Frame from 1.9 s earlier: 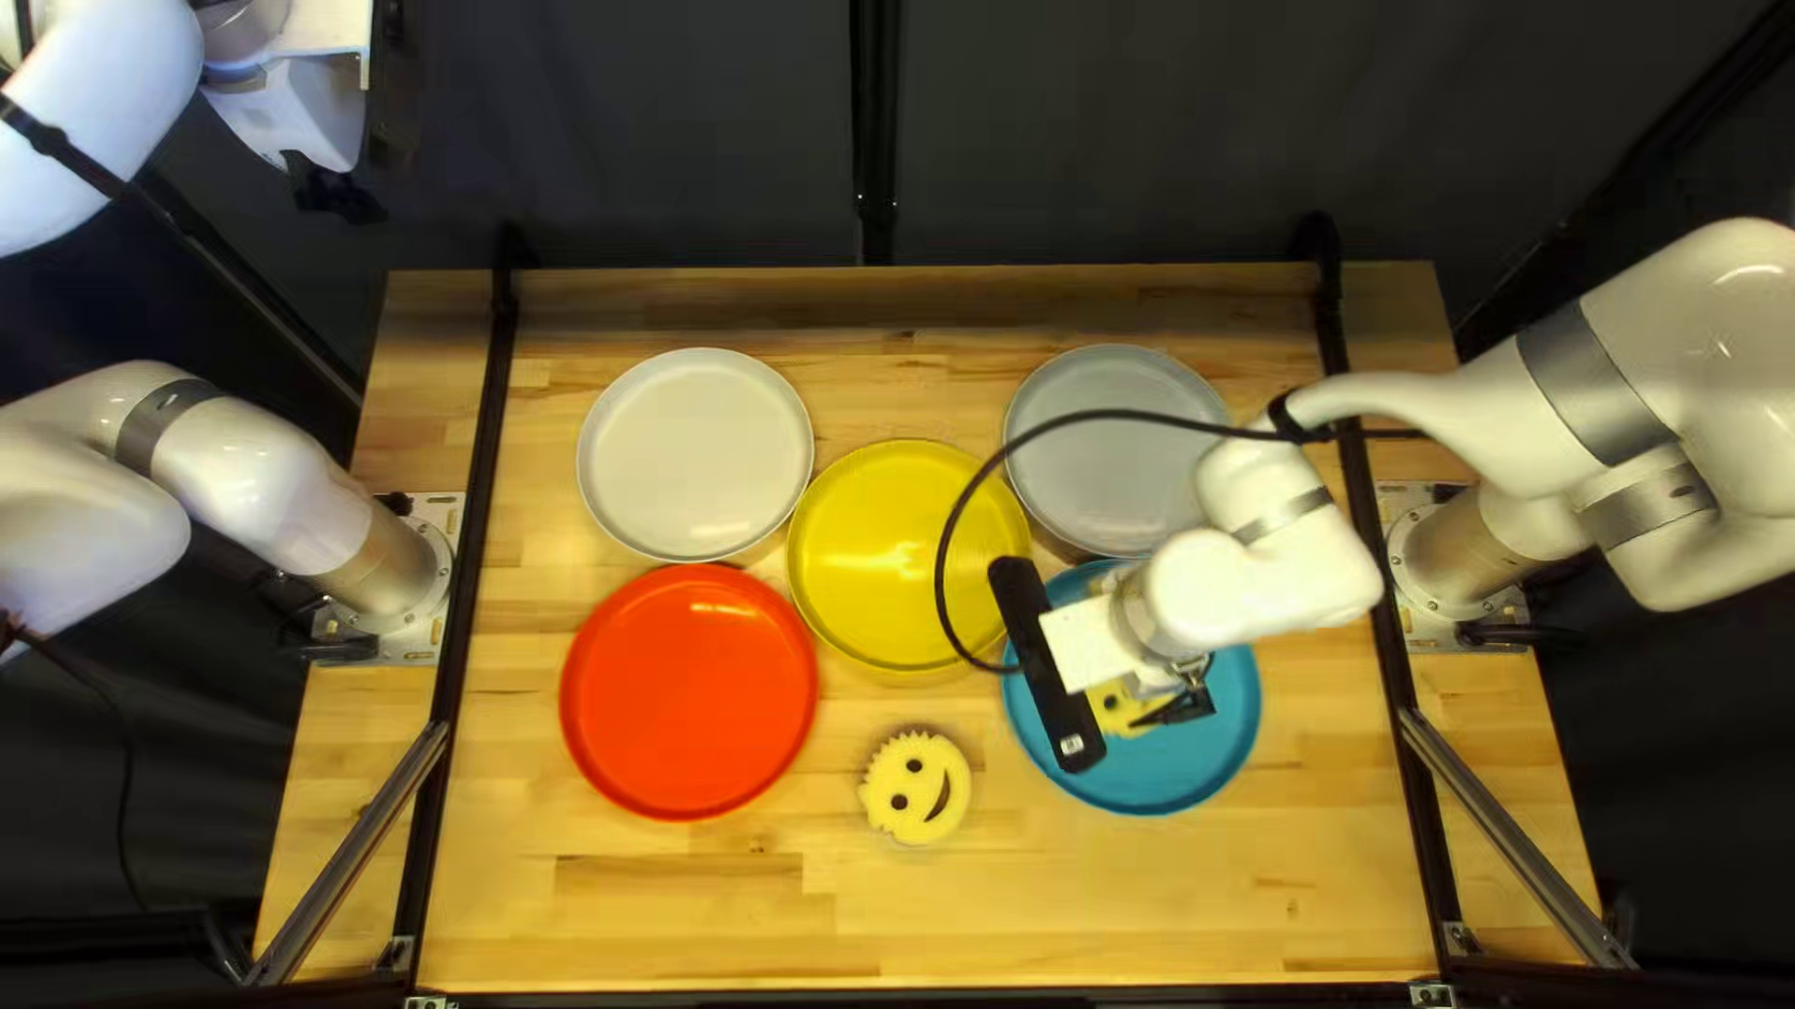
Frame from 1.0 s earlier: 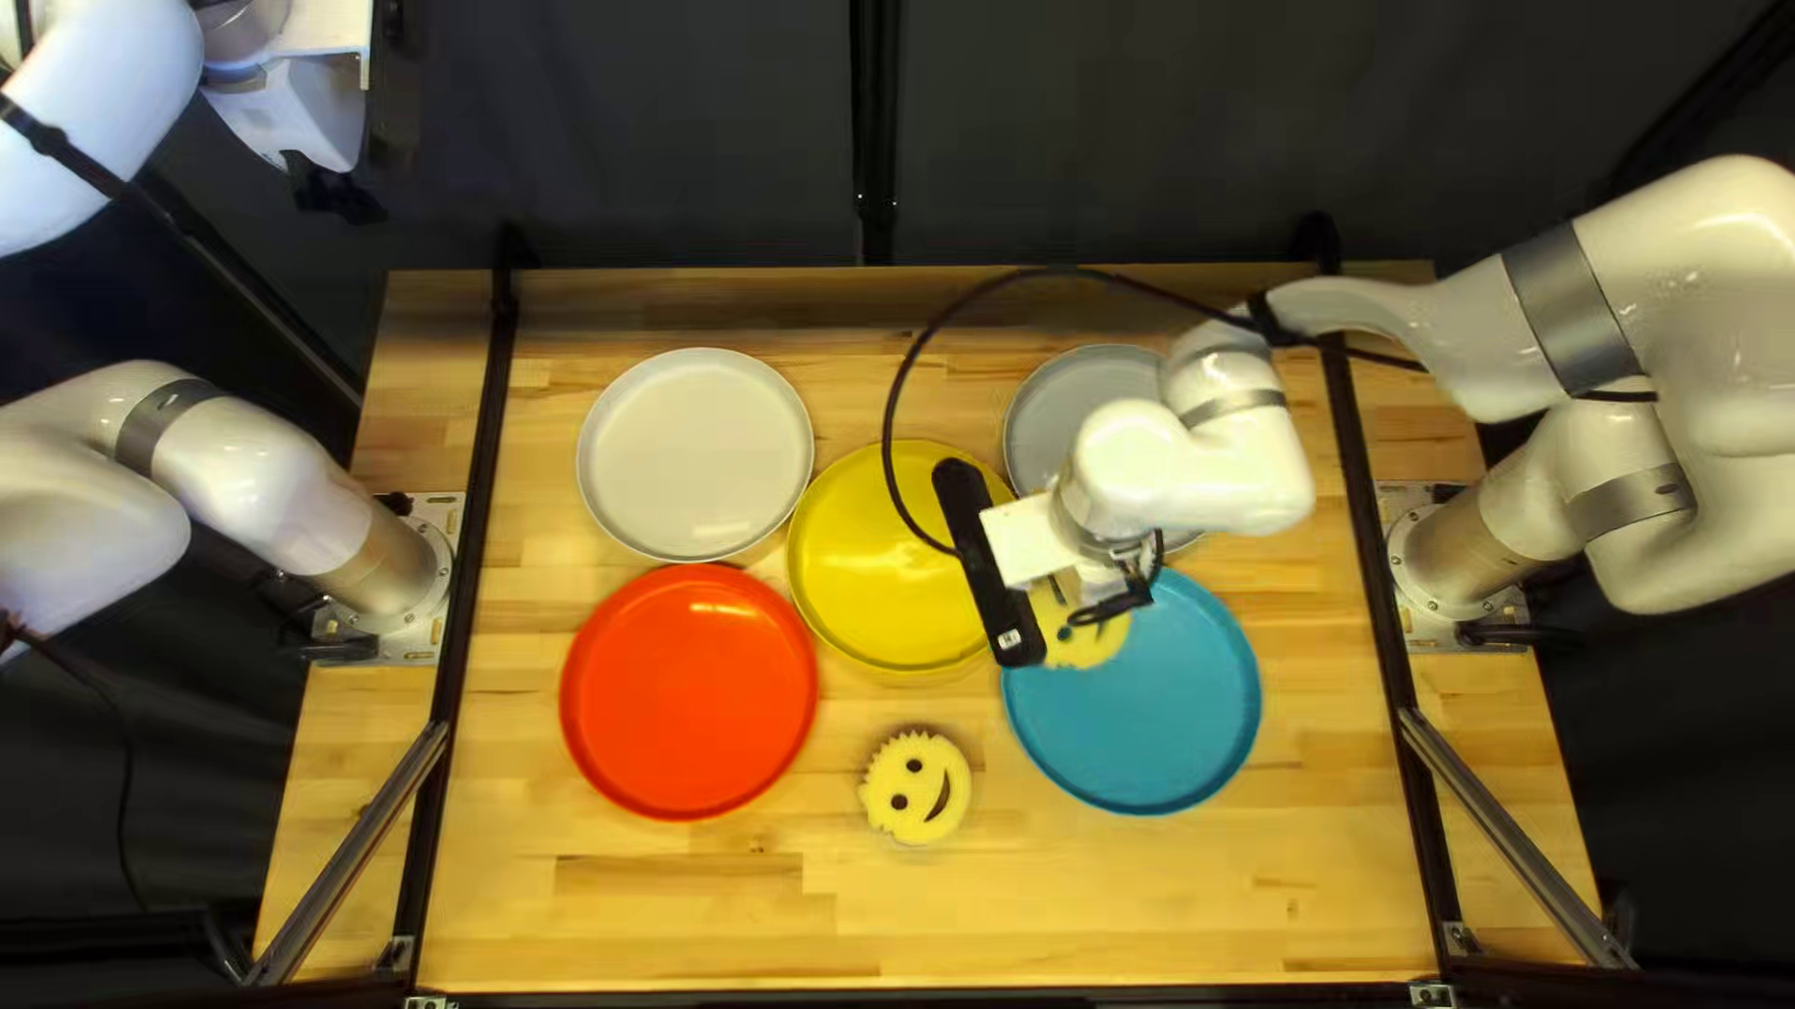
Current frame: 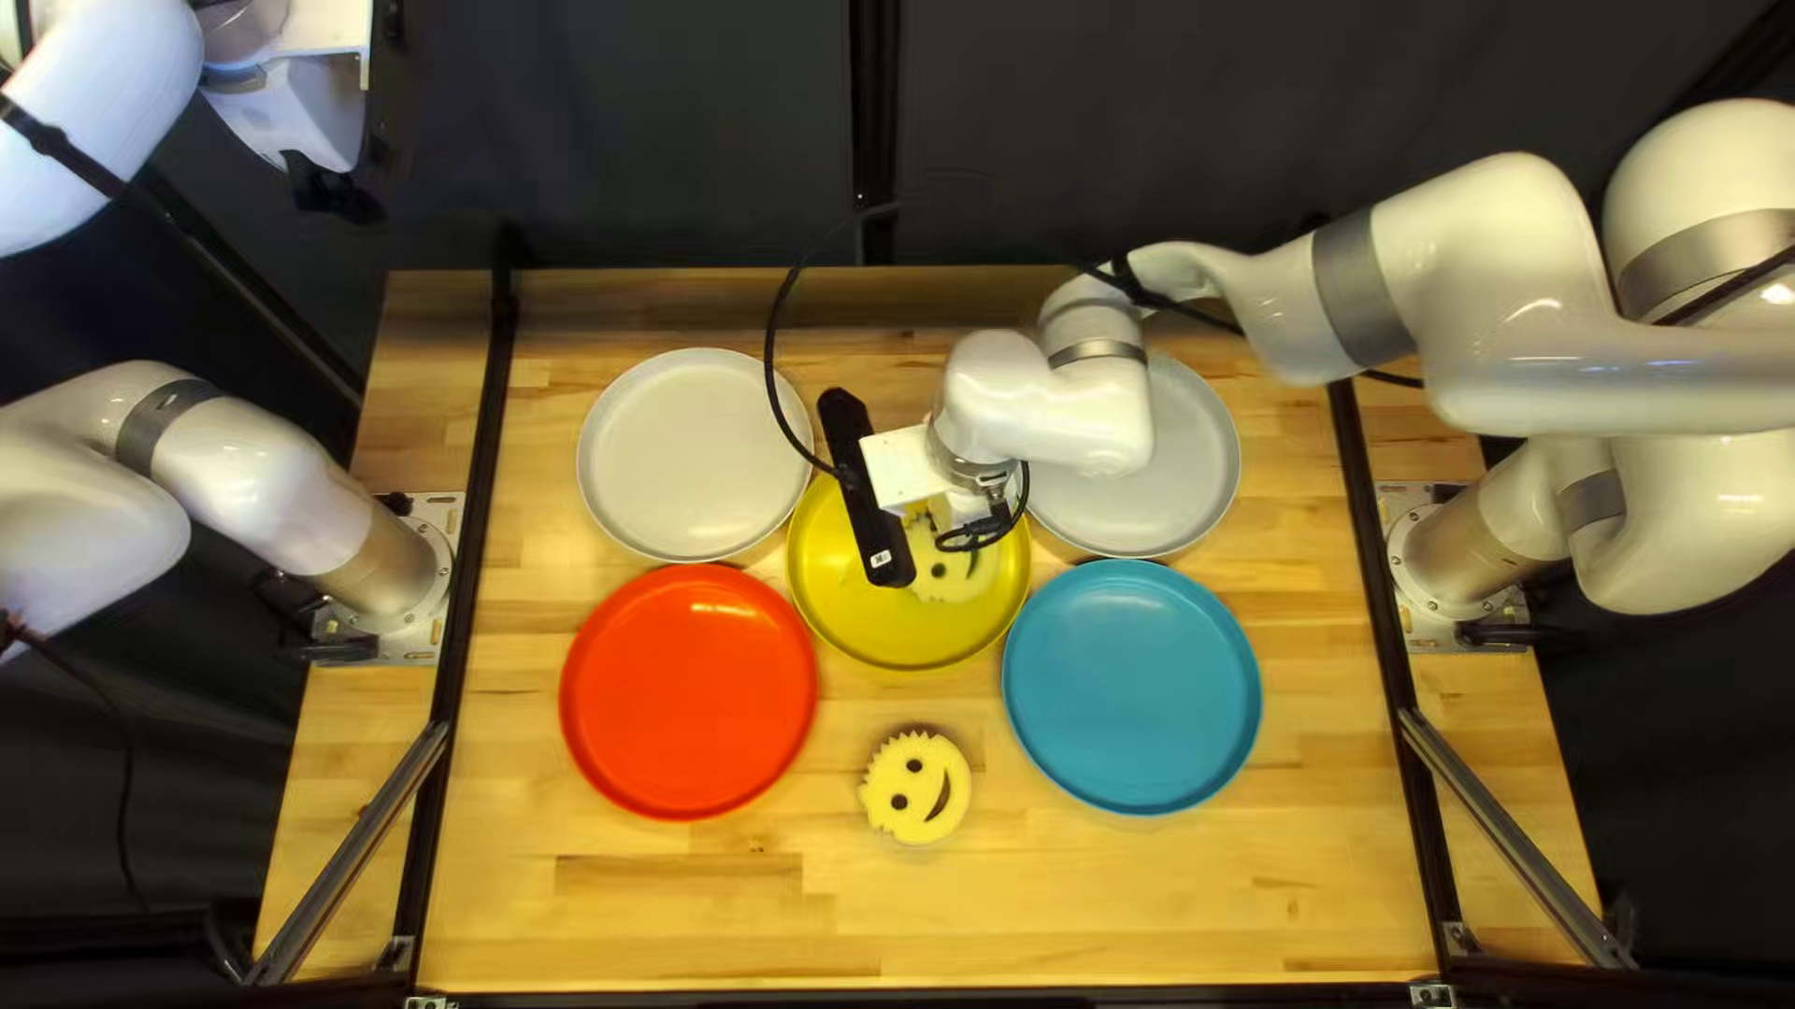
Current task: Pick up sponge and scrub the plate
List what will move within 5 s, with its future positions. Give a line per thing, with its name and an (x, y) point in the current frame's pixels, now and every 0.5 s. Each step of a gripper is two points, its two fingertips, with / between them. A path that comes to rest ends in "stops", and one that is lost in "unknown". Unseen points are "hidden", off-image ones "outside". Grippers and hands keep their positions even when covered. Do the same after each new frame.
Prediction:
yellow and teal smiley sponge: (956, 555) (962, 568) (967, 577) (968, 577) (962, 568) (961, 554) (959, 523) (964, 549) (967, 572) (950, 507) (945, 493)
robot's right gripper: (948, 515)/(948, 515) (955, 526)/(955, 526) (964, 534)/(964, 534) (965, 533)/(965, 533) (953, 534)/(953, 534) (959, 512)/(959, 512) (950, 477)/(950, 477) (958, 514)/(958, 514) (960, 533)/(960, 533) (939, 465)/(939, 465) (942, 451)/(942, 451)

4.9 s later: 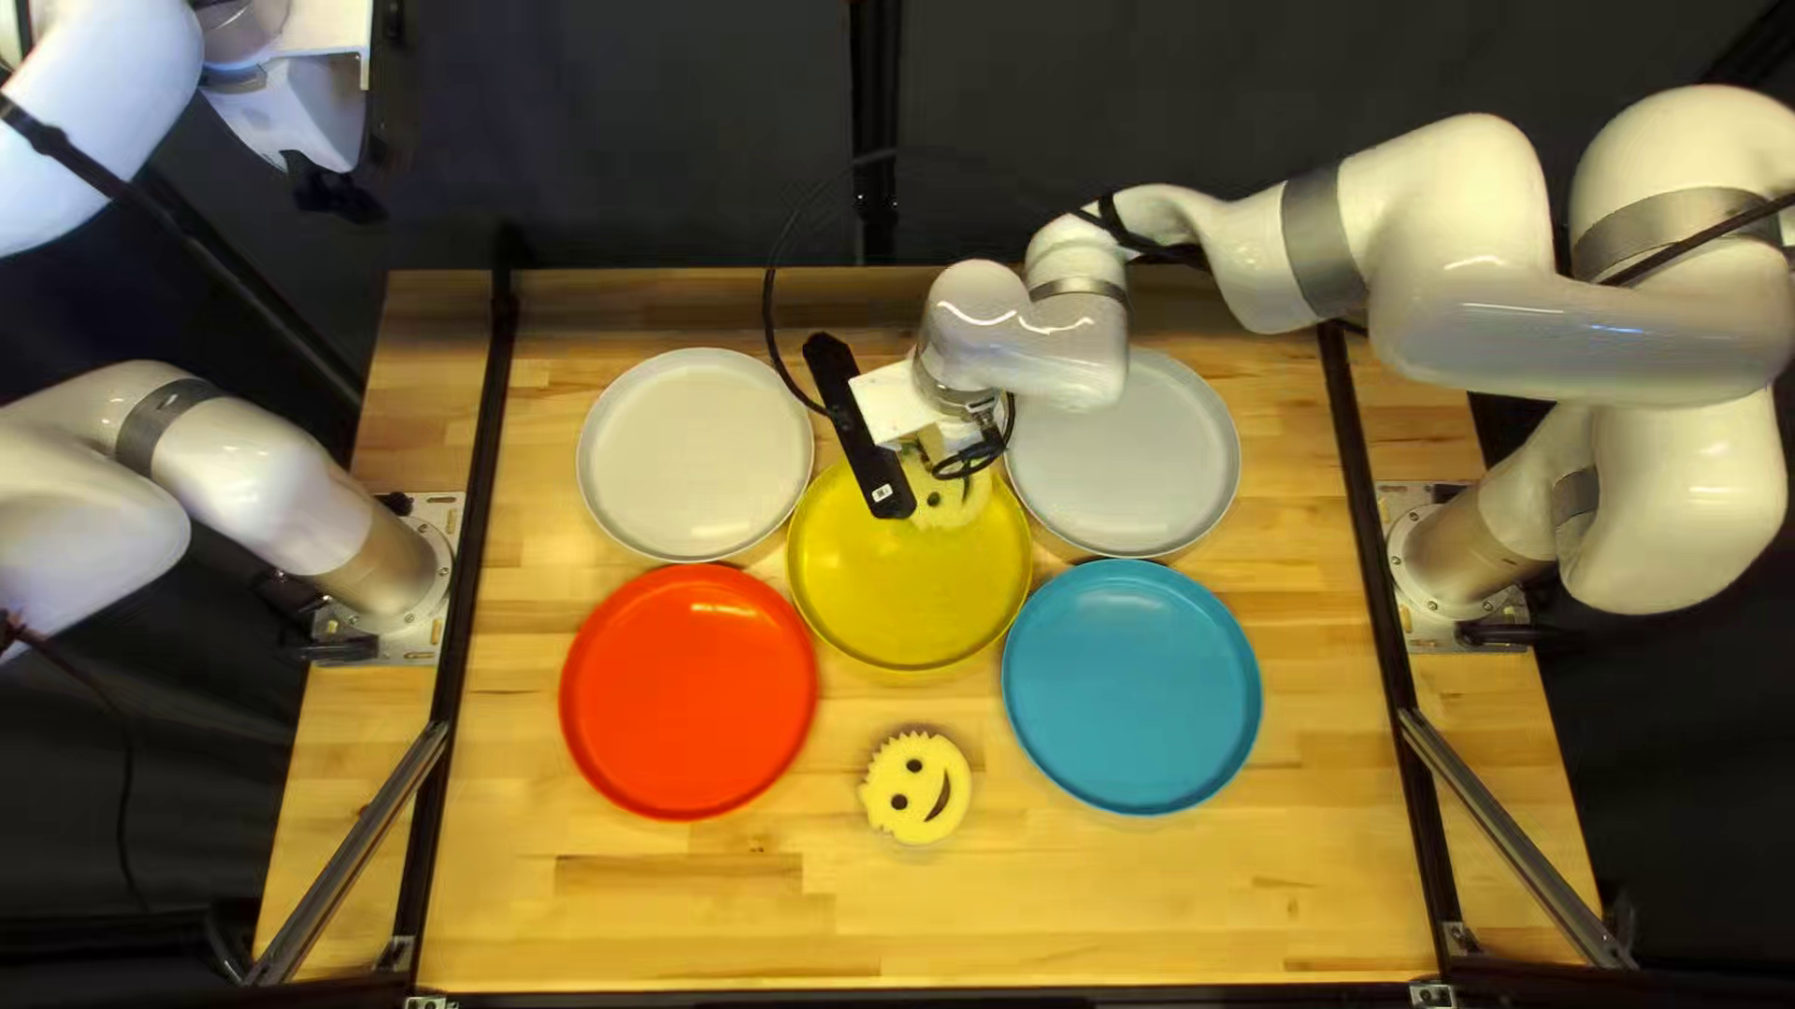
yellow and teal smiley sponge: (945, 488) (944, 519) (943, 550) (914, 515) (897, 503) (887, 540) (879, 551) (875, 538) (873, 528) (887, 572) (901, 580)
robot's right gripper: (939, 446)/(939, 446) (959, 500)/(959, 500) (935, 536)/(935, 536) (899, 468)/(899, 468) (897, 452)/(897, 452) (883, 497)/(883, 497) (878, 522)/(878, 522) (874, 467)/(874, 467) (871, 484)/(871, 484) (886, 532)/(886, 532) (899, 538)/(899, 538)

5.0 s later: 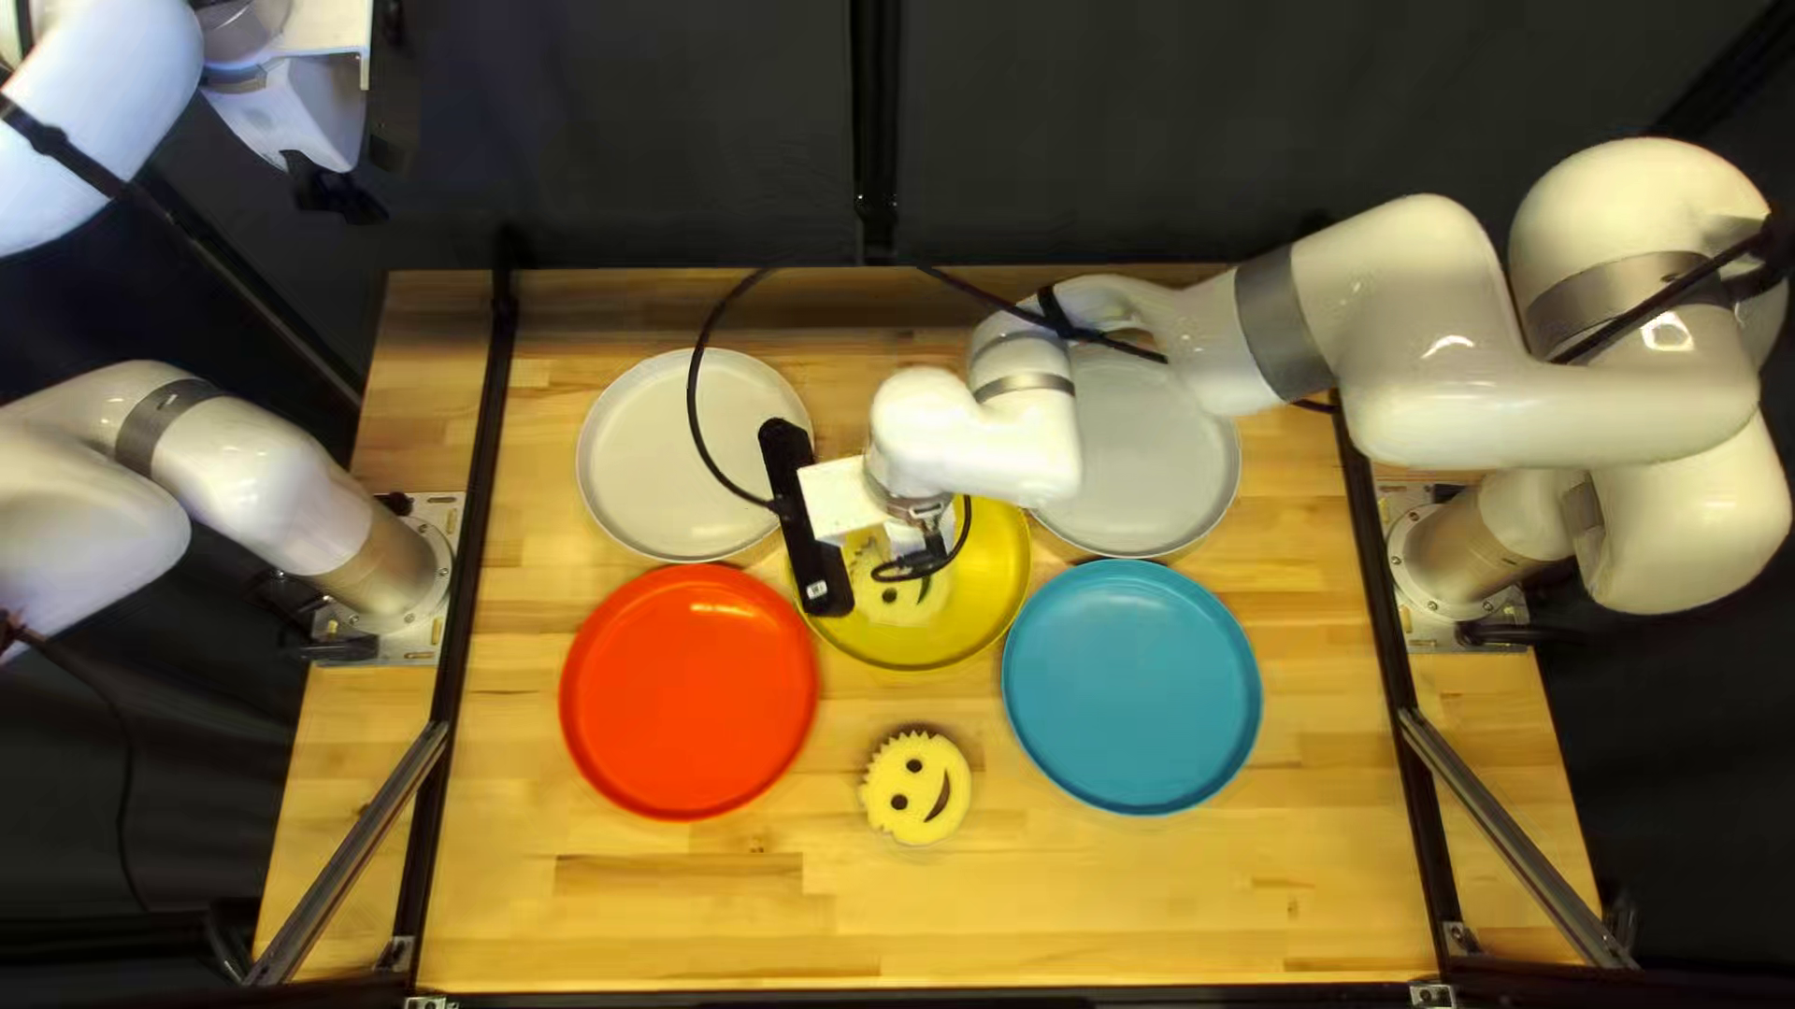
yellow and teal smiley sponge: (900, 580) (905, 575) (910, 570) (917, 561) (925, 519) (922, 405) (918, 353) (924, 350) stops
robot's right gripper: (899, 542)/(899, 542) (898, 463)/(898, 463) (903, 467)/(903, 467) (917, 529)/(917, 529) (923, 473)/(923, 473) (927, 361)/(927, 361) (933, 328)/(928, 279) (970, 332)/(968, 260) (1054, 339)/(1050, 262) (1181, 302)/(1172, 221) (1294, 239)/(1288, 154)

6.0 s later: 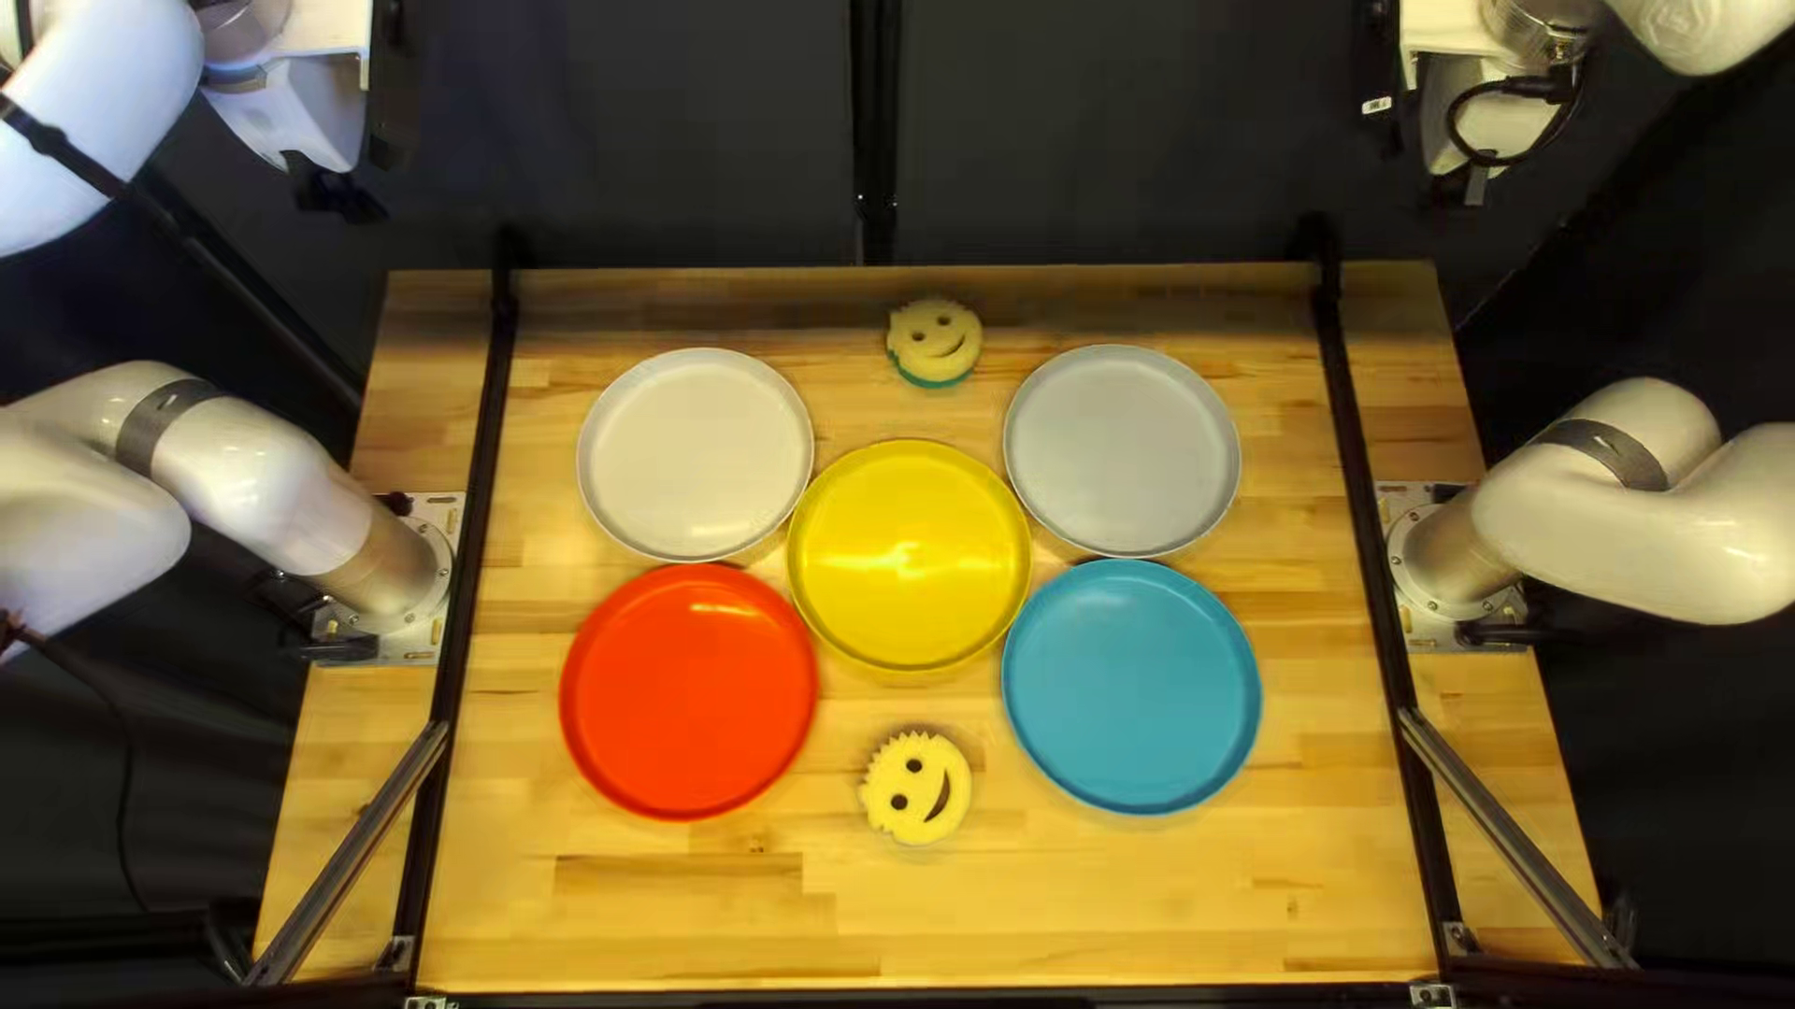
robot's left gripper: (370, 114)/(362, 214) (388, 127)/(379, 226) (573, 225)/(554, 330) (752, 385)/(721, 489) (765, 403)/(735, 506) (871, 524)/(837, 629) (889, 644)/(845, 746) (920, 679)/(878, 781) (926, 797)/(879, 901) (898, 799)/(853, 896) (895, 781)/(853, 875)

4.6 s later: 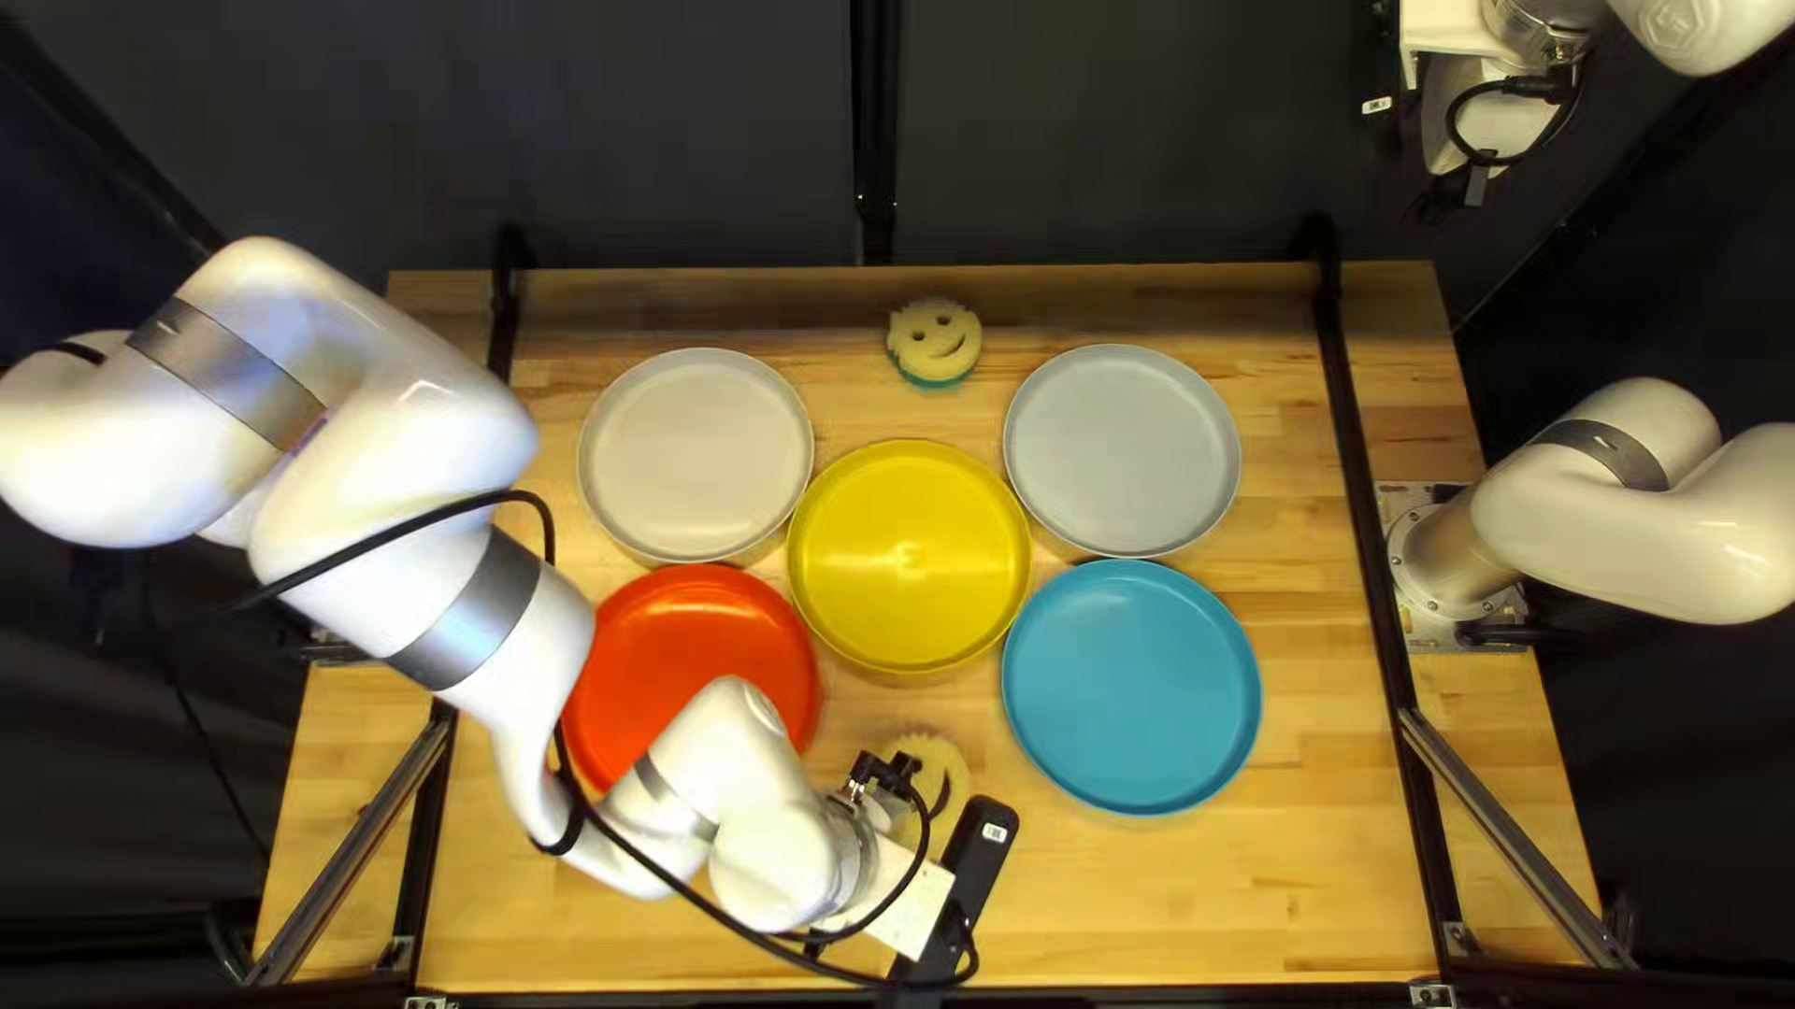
spiky yellow smiley sponge: (914, 785) (910, 783) (905, 781) (901, 779) (837, 783) (770, 787) (742, 753) (729, 704) (717, 669) (709, 706) (694, 729)
robot's left gripper: (898, 798)/(853, 894) (894, 779)/(853, 872) (873, 818)/(873, 818) (873, 819)/(873, 819) (837, 808)/(837, 808) (740, 821)/(740, 821) (699, 812)/(699, 812) (720, 739)/(720, 739) (720, 690)/(720, 690) (704, 745)/(704, 745) (691, 782)/(691, 782)

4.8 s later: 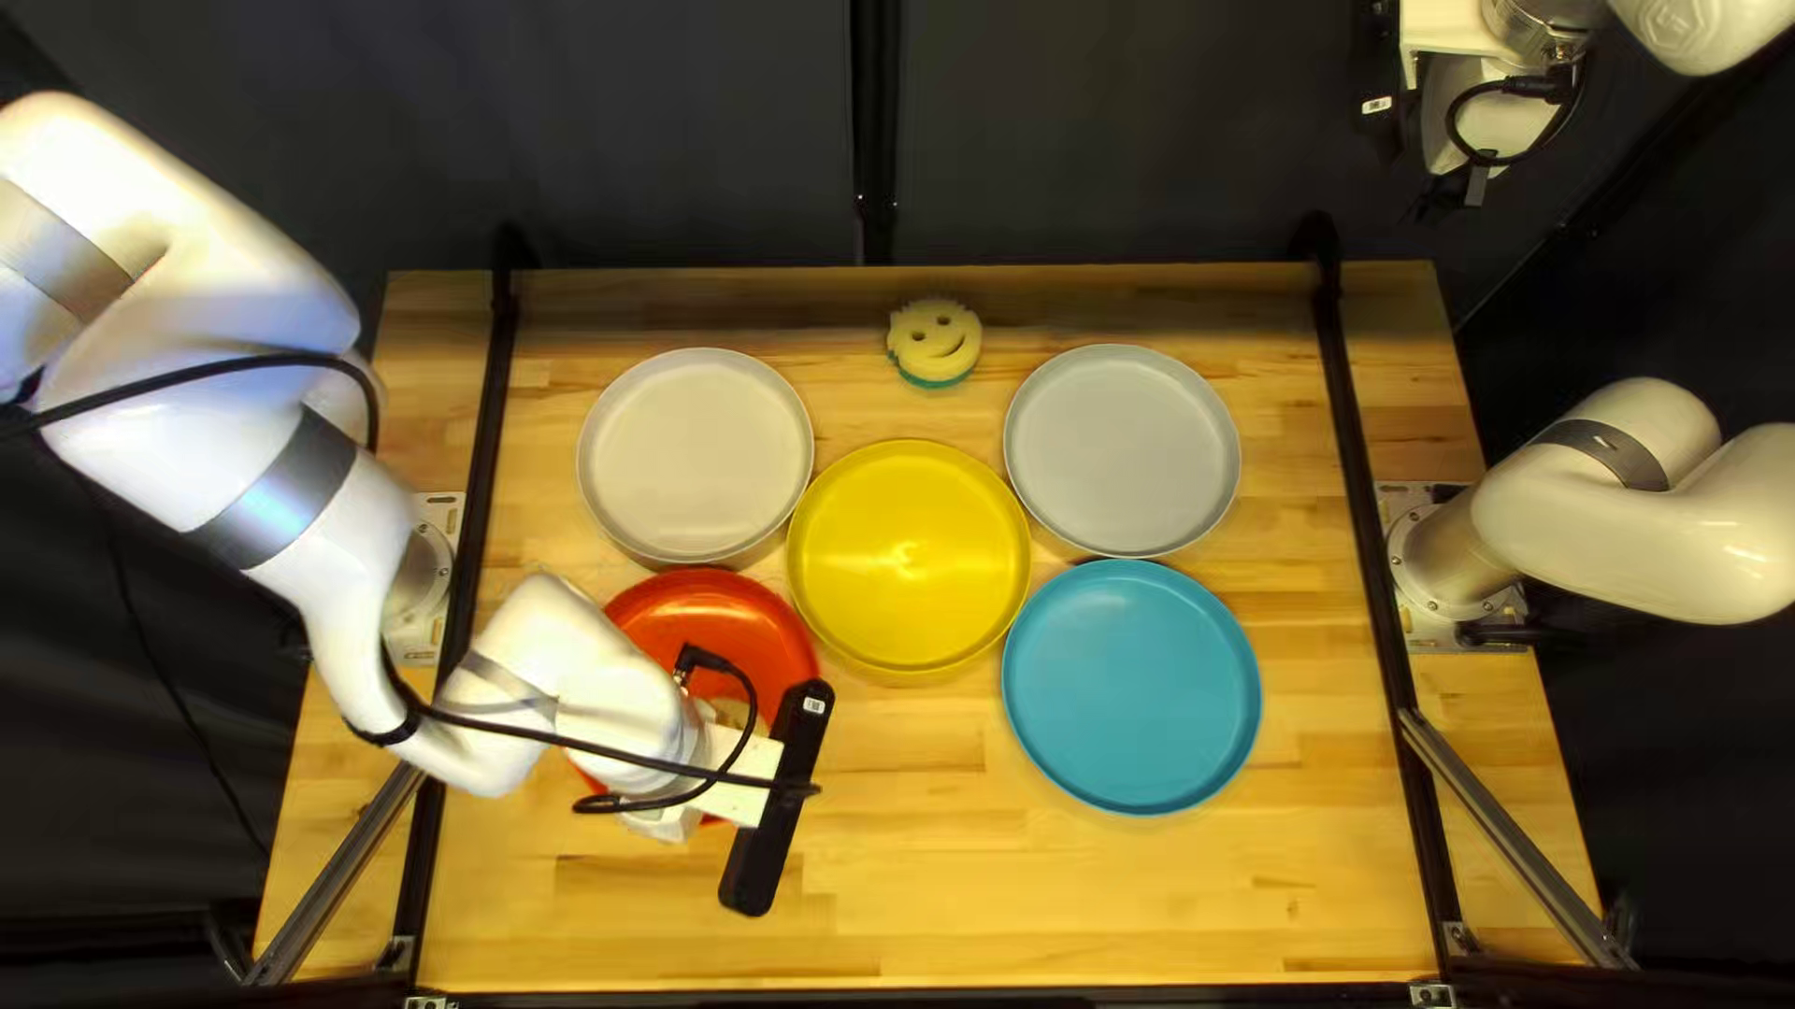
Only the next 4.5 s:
spiky yellow smiley sponge: (698, 751) (687, 698) (677, 710) (667, 722) (656, 727) (642, 685) (640, 680) (640, 714) (646, 715) (661, 658)
robot's left gripper: (696, 787)/(696, 787) (681, 728)/(681, 728) (687, 676)/(687, 676) (672, 739)/(672, 739) (650, 778)/(650, 778) (630, 724)/(630, 724) (630, 708)/(630, 708) (639, 784)/(639, 784) (628, 766)/(628, 766) (653, 696)/(653, 696)

